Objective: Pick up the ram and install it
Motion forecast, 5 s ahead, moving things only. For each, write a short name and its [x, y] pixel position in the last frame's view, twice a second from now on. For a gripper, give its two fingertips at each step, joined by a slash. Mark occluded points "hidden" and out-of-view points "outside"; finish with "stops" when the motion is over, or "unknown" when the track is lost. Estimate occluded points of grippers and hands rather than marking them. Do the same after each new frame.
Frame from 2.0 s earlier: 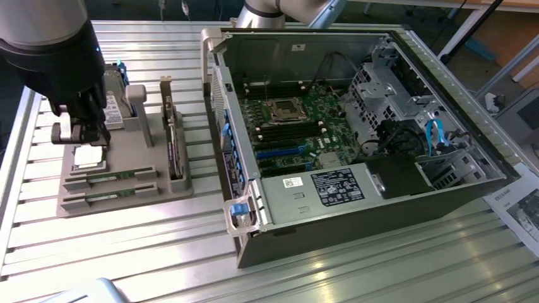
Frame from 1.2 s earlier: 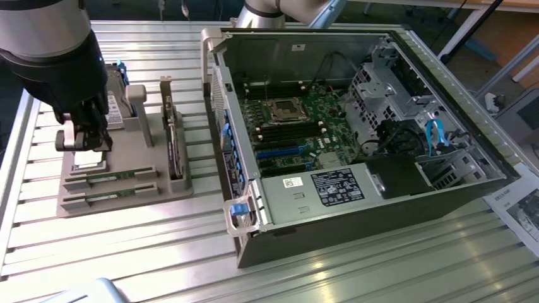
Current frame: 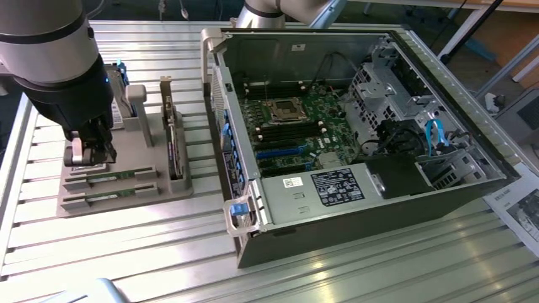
black robot gripper: [94, 161]/[96, 152] [94, 161]/[96, 153] [94, 162]/[96, 153] [94, 162]/[96, 154] [95, 164]/[96, 155] [96, 166]/[98, 158] [98, 169]/[99, 161] [99, 172]/[100, 163] stops

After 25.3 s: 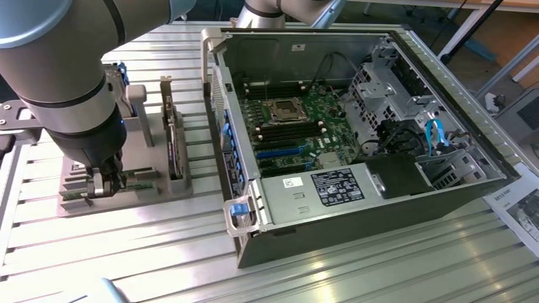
green RAM stick: [108, 189] [107, 187] [106, 186] [105, 183] [104, 182] [104, 182] [104, 182] [104, 181] [103, 179] stops
black robot gripper: [108, 189]/[109, 186] [107, 187]/[108, 184] [106, 186]/[107, 182] [105, 183]/[106, 180] [104, 182]/[105, 178] [104, 181]/[105, 178] [104, 181]/[105, 178] [104, 180]/[105, 177] [103, 178]/[104, 175] stops

